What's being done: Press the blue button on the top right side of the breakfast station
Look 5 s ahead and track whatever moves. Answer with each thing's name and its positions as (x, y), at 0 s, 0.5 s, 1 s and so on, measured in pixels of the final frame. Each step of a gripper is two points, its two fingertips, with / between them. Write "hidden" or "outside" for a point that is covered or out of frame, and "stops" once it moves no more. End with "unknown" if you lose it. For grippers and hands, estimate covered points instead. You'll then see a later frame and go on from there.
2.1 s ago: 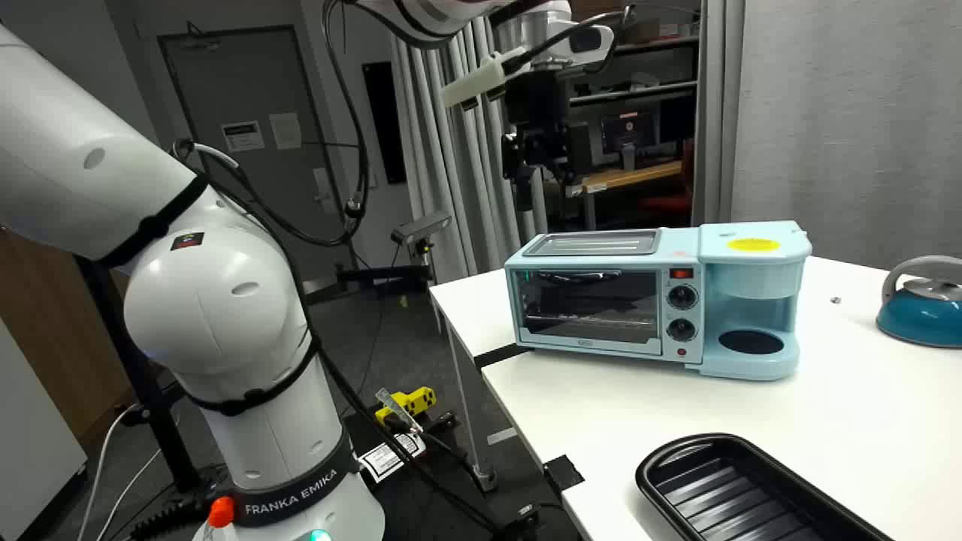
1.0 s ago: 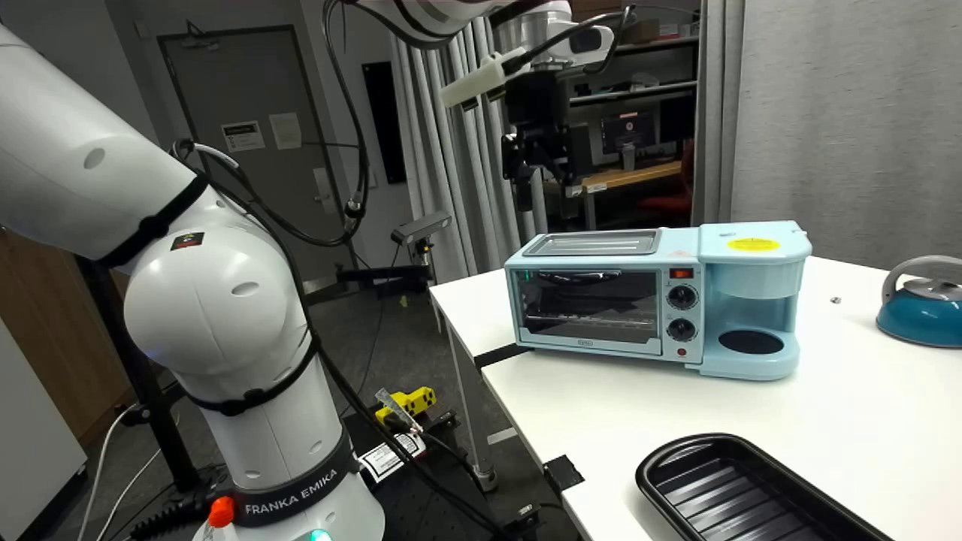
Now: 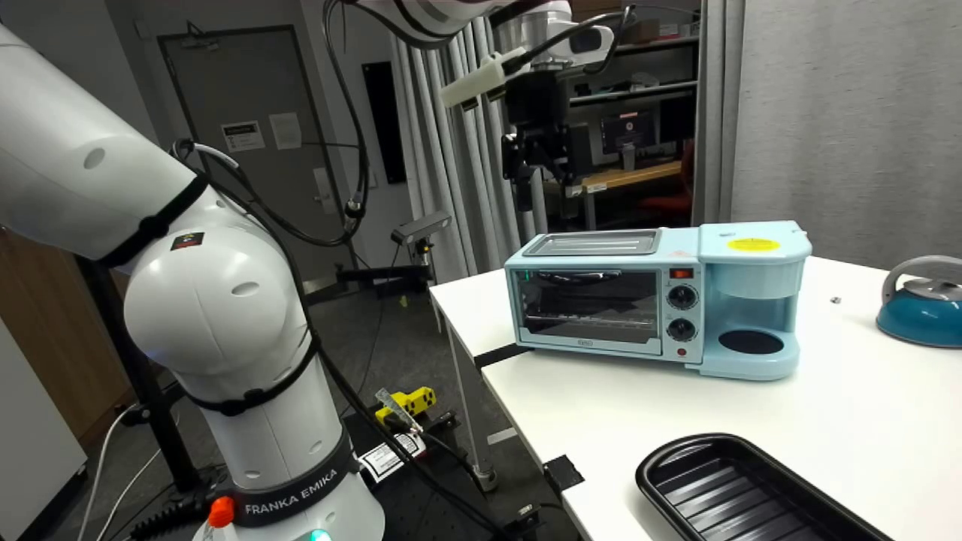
gripper: (570, 215)/(529, 211) (570, 215)/(529, 211) (575, 219)/(533, 214) (612, 209)/(568, 206) (656, 206)/(610, 203) (693, 200)/(647, 198) (720, 197)/(672, 196) (720, 198)/(673, 197) (722, 202)/(674, 200) (719, 210)/(689, 208) (715, 214)/(713, 214)

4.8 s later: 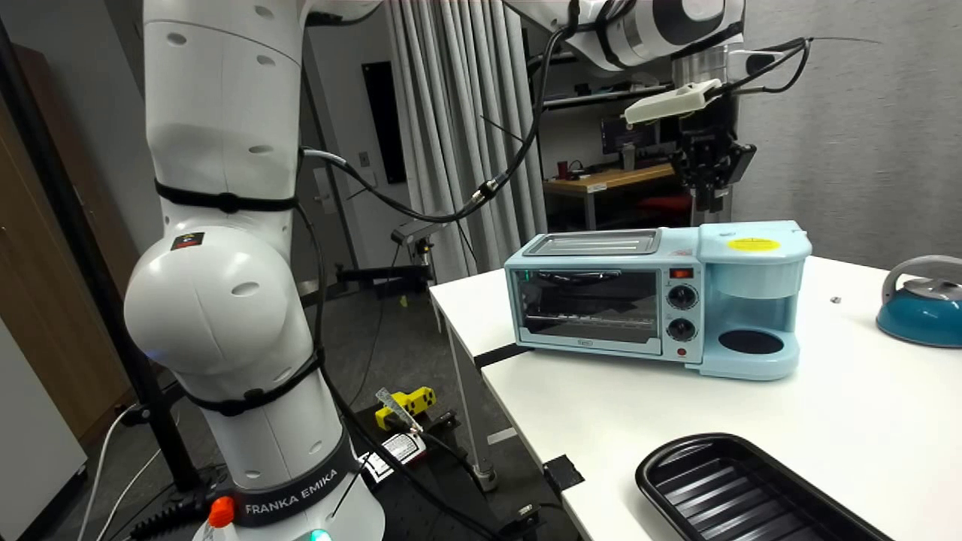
light blue coffee filter basket: (756, 275) (756, 275) (756, 275) (768, 276) (812, 278) stops
gripper: (717, 211)/(703, 210) (722, 218)/(721, 218) (724, 230)/(724, 230) (725, 231)/(724, 231) (725, 234)/(725, 234) (725, 233)/(725, 233) (724, 209)/(724, 209) (710, 171)/(710, 171) (710, 154)/(687, 155) (718, 140)/(668, 146) (718, 137)/(666, 144)

